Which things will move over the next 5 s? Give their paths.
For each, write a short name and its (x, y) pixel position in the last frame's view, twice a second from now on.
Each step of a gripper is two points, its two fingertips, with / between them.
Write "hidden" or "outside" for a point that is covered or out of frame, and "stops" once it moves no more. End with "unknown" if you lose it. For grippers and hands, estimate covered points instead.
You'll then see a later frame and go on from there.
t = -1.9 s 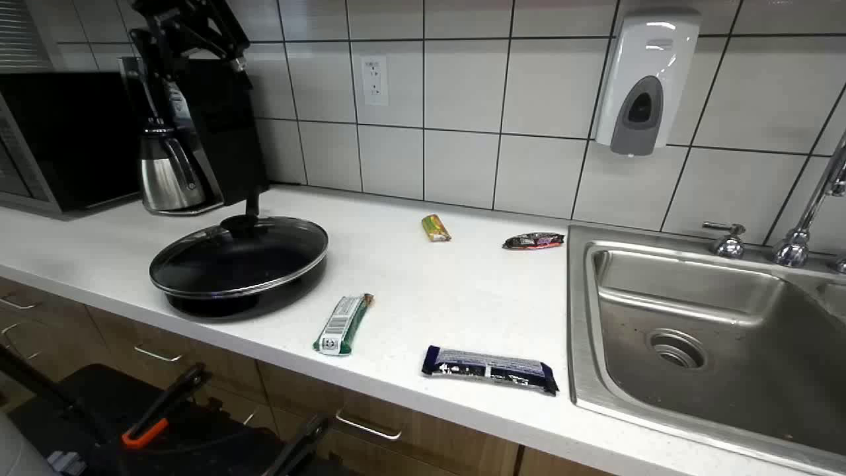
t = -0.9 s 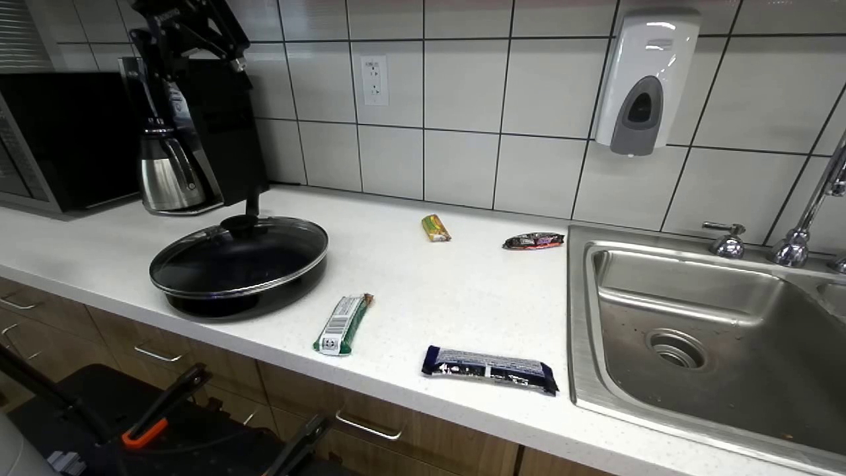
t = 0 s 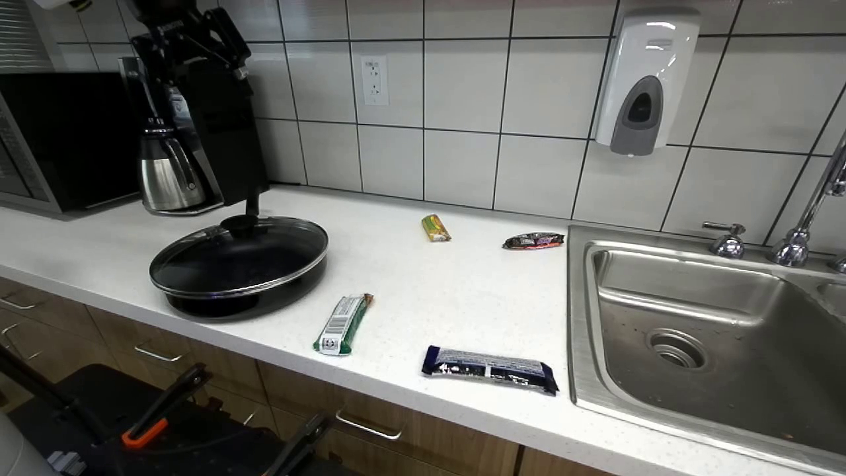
gripper: (249, 96)/(203, 109) (255, 135)/(209, 143) (244, 158)/(198, 160) (244, 158)/(198, 160) (244, 158)/(198, 160) (241, 172)/(194, 171) (244, 190)/(198, 188) (249, 205)/(204, 201) (260, 219)/(215, 212) (263, 234)/(218, 226) (264, 225)/(218, 218)

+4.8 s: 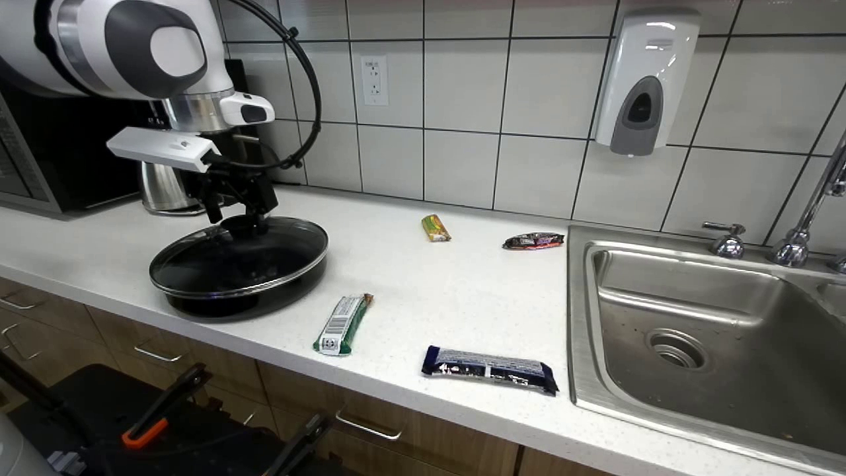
glass lid with black knob: (239, 257) (239, 257) (239, 257) (239, 257) (239, 257) (239, 257) (239, 257) (264, 249) (290, 242) (317, 236) (378, 251)
gripper: (263, 228)/(218, 221) (264, 225)/(219, 218) (265, 224)/(219, 218) (266, 223)/(218, 221) (265, 224)/(217, 222) (265, 226)/(219, 223) (259, 228)/(226, 227) (255, 217)/(222, 216) (274, 203)/(242, 201) (336, 207)/(305, 203) (393, 221)/(364, 215)

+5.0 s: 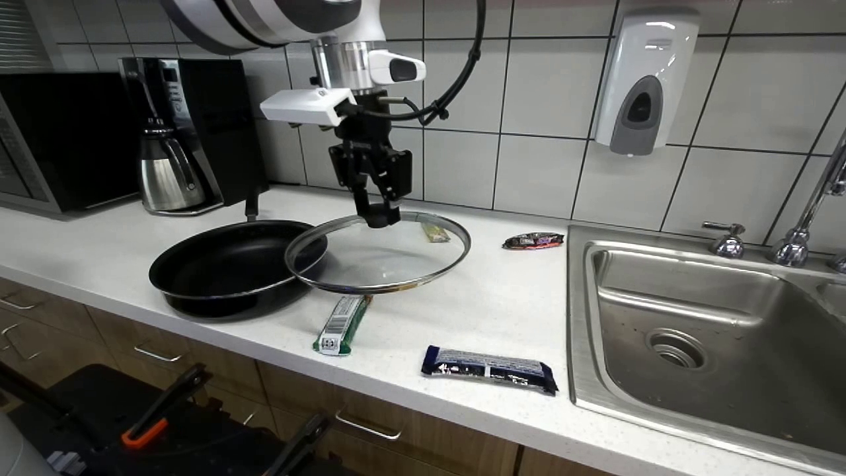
glass lid with black knob: (378, 251) (421, 260) (445, 273) (464, 285) (474, 290) stops
gripper: (393, 221)/(364, 215) (436, 232)/(409, 224) (470, 242)/(444, 234) (476, 261)/(450, 252) (487, 266)/(460, 257) (489, 259)/(463, 251) (493, 270)/(461, 260) (498, 267)/(459, 255) (488, 226)/(446, 217) (441, 219)/(396, 211) (377, 230)/(328, 220)

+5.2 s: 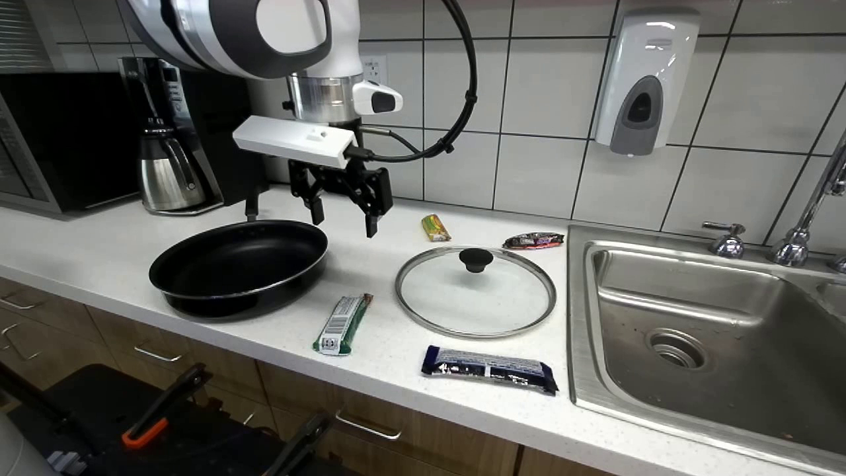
gripper: (371, 233)/(320, 224) (371, 233)/(320, 224) (371, 233)/(320, 224) (375, 240)/(323, 232) (384, 253)/(329, 246) (389, 264)/(331, 259) (383, 289)/(325, 284) (376, 306)/(318, 304) (373, 315)/(317, 316) (369, 317)/(327, 318) (360, 308)/(338, 309)

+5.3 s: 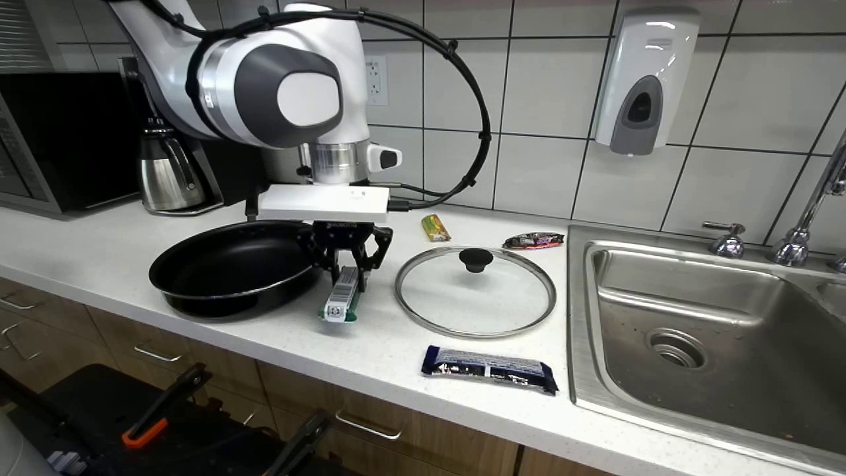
green and white snack bar: (344, 294) (335, 256) (300, 234) (244, 229) (225, 239) (218, 250) (219, 261) (219, 271) stops
gripper: (361, 289)/(339, 289) (354, 251)/(331, 252) (316, 227)/(294, 229) (262, 223)/(239, 224) (238, 232)/(215, 234) (231, 241)/(208, 244) (221, 249)/(198, 251) (242, 240)/(193, 245) (288, 216)/(237, 222) (339, 201)/(290, 206) (341, 200)/(292, 204)

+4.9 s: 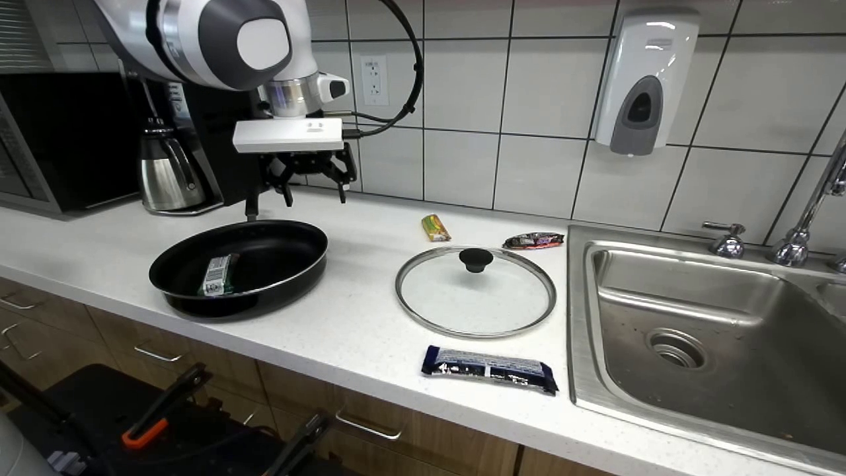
gripper: (341, 200)/(292, 204) (342, 200)/(292, 205) (383, 197)/(335, 203) (424, 202)/(378, 210) (454, 205)/(410, 213) (457, 205)/(414, 213) (457, 205)/(414, 213) (458, 208)/(415, 216) (460, 213)/(419, 221) (467, 219)/(428, 228) (466, 220)/(429, 229)

